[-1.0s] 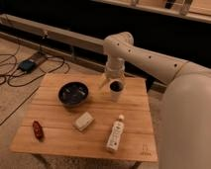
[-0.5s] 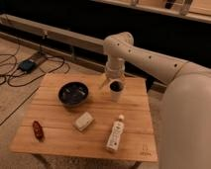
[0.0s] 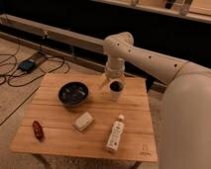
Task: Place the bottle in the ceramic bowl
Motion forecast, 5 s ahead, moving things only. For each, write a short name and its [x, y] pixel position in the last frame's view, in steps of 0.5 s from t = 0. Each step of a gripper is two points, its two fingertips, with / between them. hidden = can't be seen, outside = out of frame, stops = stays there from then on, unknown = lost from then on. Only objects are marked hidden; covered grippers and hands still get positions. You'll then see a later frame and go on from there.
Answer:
white plastic bottle: [116, 134] [116, 134] [116, 134] [116, 134] [116, 134] [116, 134] [116, 134] [116, 134] [116, 134] [114, 131] [109, 124]
robot's right gripper: [122, 87]/[101, 92] [122, 87]/[101, 92] [122, 87]/[101, 92] [128, 89]/[107, 94] [140, 102]/[117, 105] [135, 117]/[111, 117] [130, 125]/[107, 124] [128, 132]/[105, 130] [123, 136]/[107, 134] [116, 134]/[114, 133] [109, 126]/[108, 126]

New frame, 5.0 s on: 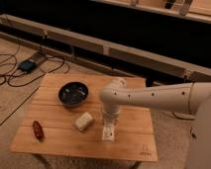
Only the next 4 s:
white plastic bottle: [109, 124] [97, 116] [85, 108] [76, 101] [75, 95] [74, 92] [73, 91] stops
robot's right gripper: [109, 126]/[108, 126] [93, 118]/[92, 118] [83, 110]/[81, 111] [74, 102]/[73, 103] [74, 95]/[73, 96] [75, 92]/[69, 95] [79, 87]/[63, 95] [79, 85]/[62, 94] [81, 86]/[64, 95]

